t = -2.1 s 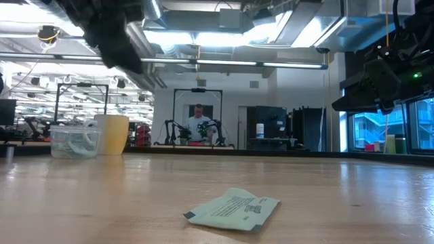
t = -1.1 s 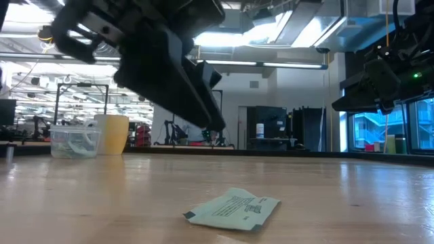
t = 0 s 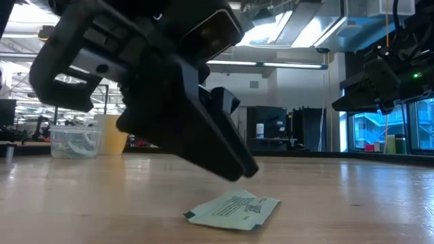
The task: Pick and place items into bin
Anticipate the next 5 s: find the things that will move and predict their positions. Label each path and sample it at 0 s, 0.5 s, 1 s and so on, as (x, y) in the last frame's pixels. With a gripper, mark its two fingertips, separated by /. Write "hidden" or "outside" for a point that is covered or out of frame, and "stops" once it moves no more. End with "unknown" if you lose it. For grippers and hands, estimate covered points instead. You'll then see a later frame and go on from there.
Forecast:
pale green paper packet: (235, 210) (237, 209) (237, 199) (195, 195) (155, 175) (118, 144) (80, 114) (87, 128) (83, 133) (79, 140) (80, 145)
robot's left gripper: (251, 172)/(237, 175) (246, 197)/(232, 204) (235, 209)/(230, 212) (228, 211)/(228, 211) (167, 86)/(167, 86) (108, 74)/(108, 74) (84, 102)/(84, 102) (91, 115)/(91, 115) (86, 121)/(86, 121) (82, 128)/(82, 128) (85, 121)/(88, 123)

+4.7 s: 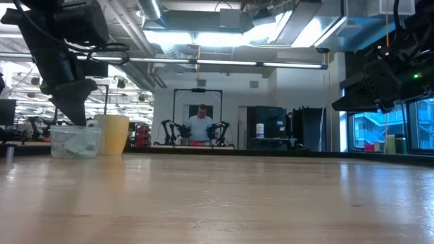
robot's left gripper: (83, 127)/(84, 127) (104, 97)/(107, 97) (115, 69)/(117, 67) (108, 65)/(108, 61) (114, 71)/(113, 68) stops
robot's right gripper: (334, 112)/(337, 113) (334, 112)/(337, 113) (334, 95)/(335, 98) (342, 78)/(343, 82) (345, 86)/(347, 90) stops

